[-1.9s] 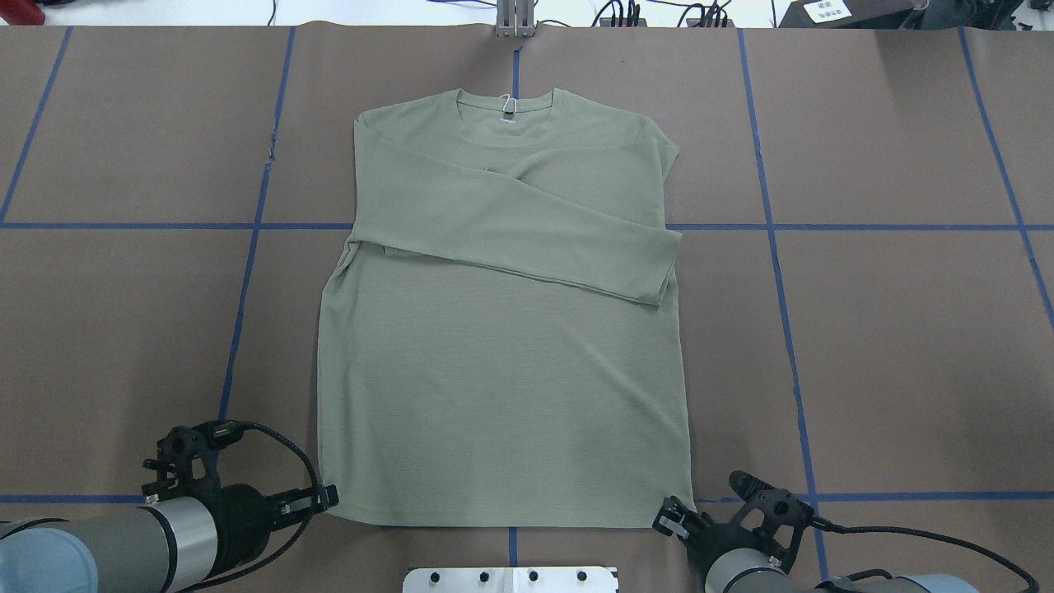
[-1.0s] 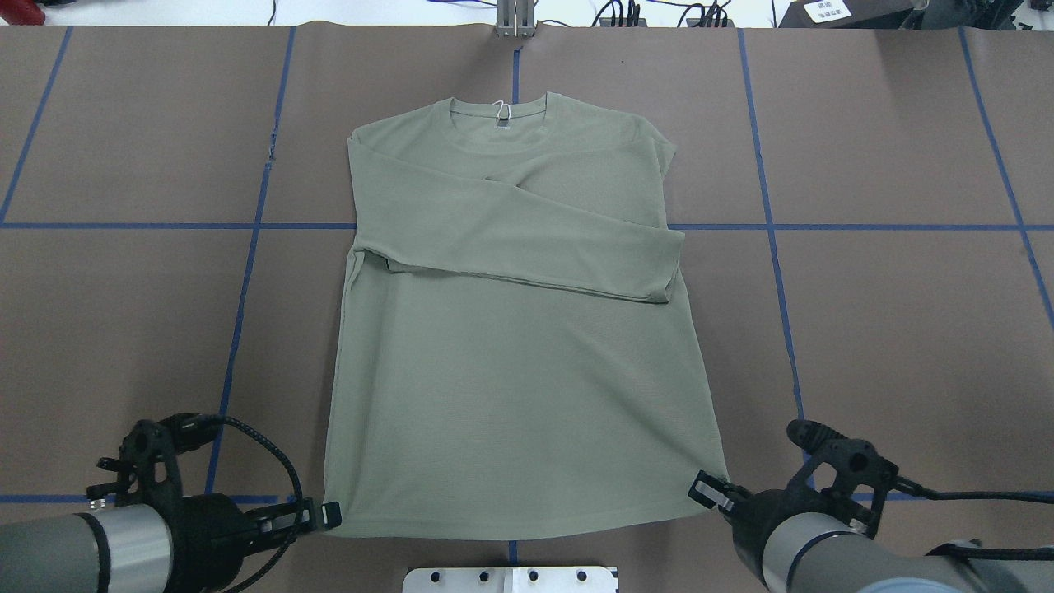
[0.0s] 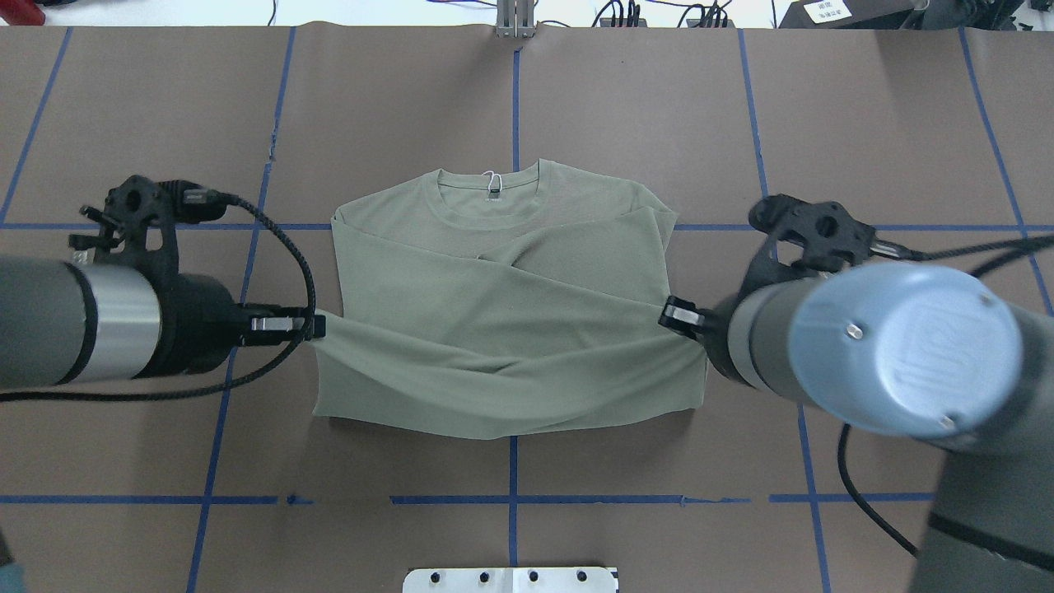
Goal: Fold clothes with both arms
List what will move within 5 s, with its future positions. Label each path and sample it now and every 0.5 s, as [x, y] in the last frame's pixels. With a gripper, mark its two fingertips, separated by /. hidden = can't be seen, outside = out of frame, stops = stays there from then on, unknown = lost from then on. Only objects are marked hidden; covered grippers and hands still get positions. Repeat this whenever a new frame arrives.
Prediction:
green long-sleeve shirt: [509, 305] [503, 285] [500, 274] stops
robot's left gripper: [322, 329]/[325, 329] [309, 176]/[312, 177] [320, 149]/[323, 149] [321, 154]/[324, 155] [317, 159]/[334, 160] [300, 175]/[355, 184] [301, 288]/[356, 292] [312, 332]/[346, 327] [315, 342]/[348, 336] [323, 356]/[356, 351] [337, 355]/[347, 353]
robot's right gripper: [706, 339]/[710, 340] [674, 227]/[676, 228] [657, 165]/[660, 166] [663, 159]/[666, 159] [662, 159]/[667, 160] [643, 145]/[697, 153] [647, 142]/[710, 150] stops

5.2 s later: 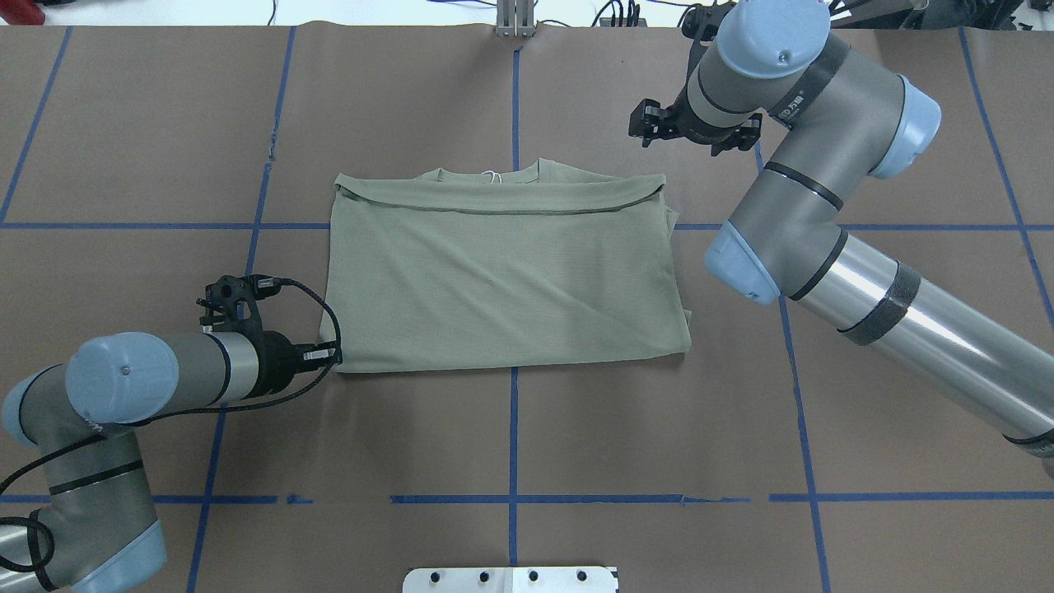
green long-sleeve shirt: [504, 270] [486, 262] [445, 236] [420, 214] [411, 202] [402, 189] stops
robot's left gripper: [340, 354]/[341, 354] [307, 307]/[309, 307] [257, 173]/[259, 173] [267, 67]/[269, 67] [241, 50]/[273, 60] [236, 68]/[289, 86] [238, 75]/[291, 92] stops
robot's right gripper: [647, 141]/[710, 149] [647, 142]/[710, 150] [646, 142]/[709, 150] [641, 141]/[705, 150] [604, 154]/[666, 166] [508, 141]/[559, 160] [494, 171]/[529, 185] [503, 180]/[536, 190] [504, 182]/[532, 190] stops

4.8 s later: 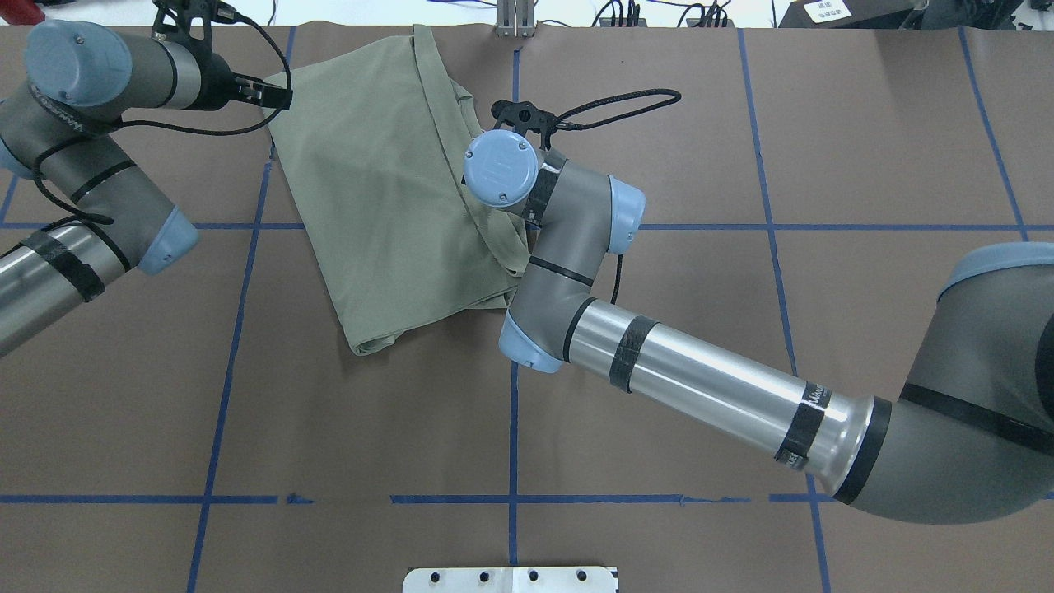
green long-sleeve shirt: [402, 189] [402, 189] [402, 192] [403, 195] [444, 220] [503, 261] [514, 269] stops
robot's left gripper: [238, 80]/[290, 97] [237, 80]/[290, 98] [237, 81]/[290, 98] [237, 80]/[290, 98] [238, 81]/[291, 98] [242, 83]/[294, 101] [246, 85]/[298, 103] [258, 100]/[307, 117] stops
robot's right gripper: [500, 188]/[528, 195] [499, 190]/[525, 197] [502, 189]/[504, 189] [509, 193]/[510, 194] [560, 242]/[561, 242] [613, 303]/[614, 303] [614, 318]/[644, 322] [567, 309]/[631, 307] [555, 316]/[615, 307] stops

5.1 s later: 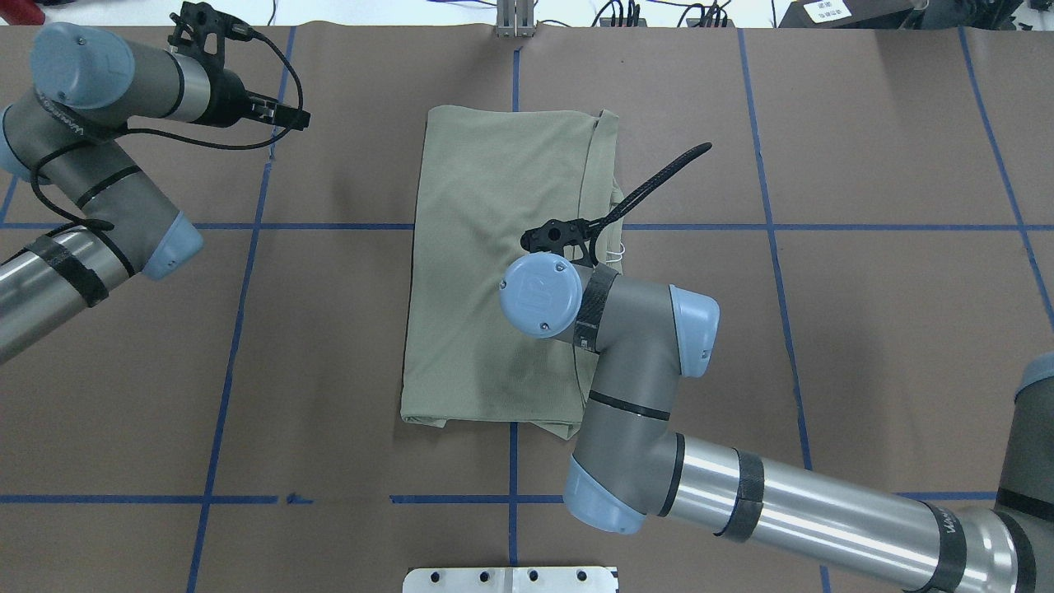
robot's left gripper: [259, 103]/[308, 120] [258, 104]/[307, 121] [260, 106]/[309, 123] [262, 107]/[311, 124] [264, 106]/[312, 123] [269, 106]/[317, 124] [274, 109]/[321, 126] [284, 122]/[332, 137] stops
robot's right gripper: [562, 317]/[612, 308] [577, 316]/[624, 305] [612, 316]/[659, 300] [664, 325]/[713, 307] [636, 298]/[693, 281] [581, 242]/[644, 230] [560, 221]/[619, 211] [583, 232]/[639, 218] [612, 236]/[667, 219] [676, 216]/[731, 195] [656, 189]/[713, 172]

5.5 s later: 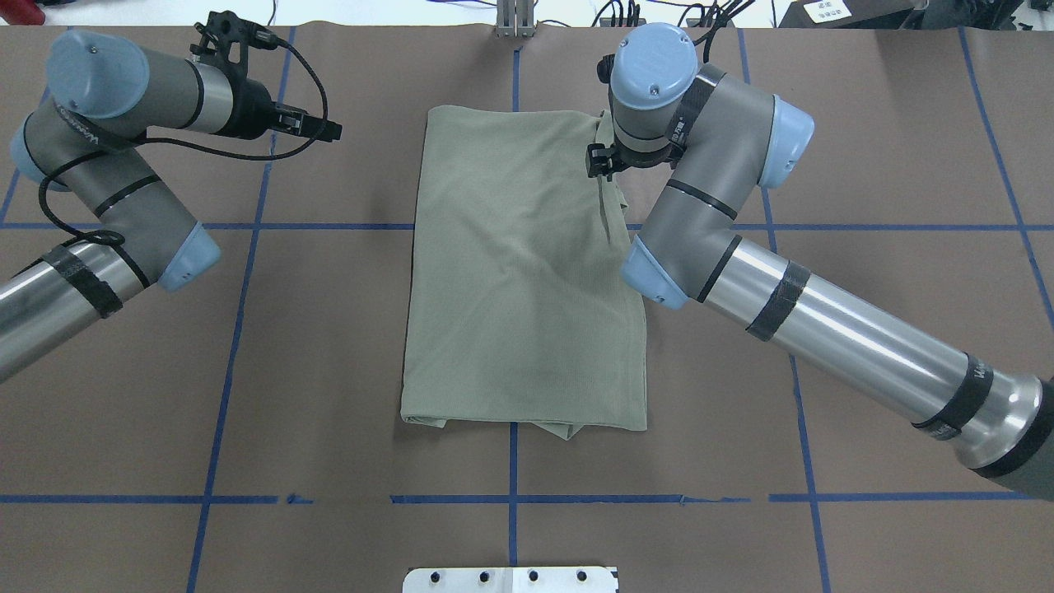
robot's left gripper: [293, 117]/[340, 133] [295, 116]/[342, 132] [291, 119]/[338, 136] [291, 119]/[337, 136] [291, 120]/[337, 136] [291, 121]/[337, 137] [290, 121]/[337, 138] [285, 127]/[332, 143] [262, 153]/[309, 161] [269, 232]/[317, 228] [294, 301]/[343, 286]
robot's right gripper: [611, 175]/[669, 164] [607, 175]/[662, 165] [590, 176]/[645, 168] [594, 188]/[648, 178] [618, 179]/[671, 163] [679, 170]/[733, 150] [681, 158]/[737, 141] [685, 164]/[744, 152] [687, 220]/[751, 219] [685, 271]/[748, 283] [685, 297]/[743, 320]

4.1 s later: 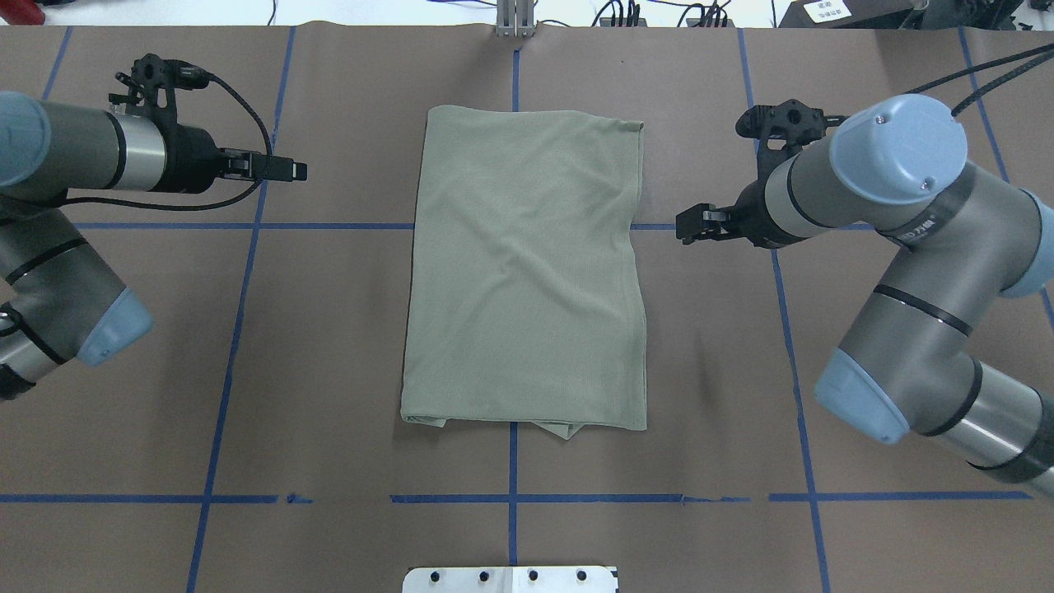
robot's left gripper: [259, 170]/[307, 175] [270, 257]/[319, 250] [305, 307]/[355, 290] [347, 345]/[393, 318] [373, 375]/[412, 349] [389, 396]/[430, 372] [397, 412]/[438, 390] [401, 419]/[442, 397] [410, 416]/[440, 401] [419, 413]/[436, 404] [430, 408]/[432, 407]
robot's right gripper: [686, 237]/[751, 240] [688, 281]/[749, 297] [680, 302]/[737, 327] [671, 311]/[726, 341] [664, 315]/[717, 349] [664, 312]/[716, 346] [664, 311]/[717, 345] [665, 311]/[717, 345] [665, 309]/[717, 343] [661, 310]/[713, 345] [631, 307]/[680, 347]

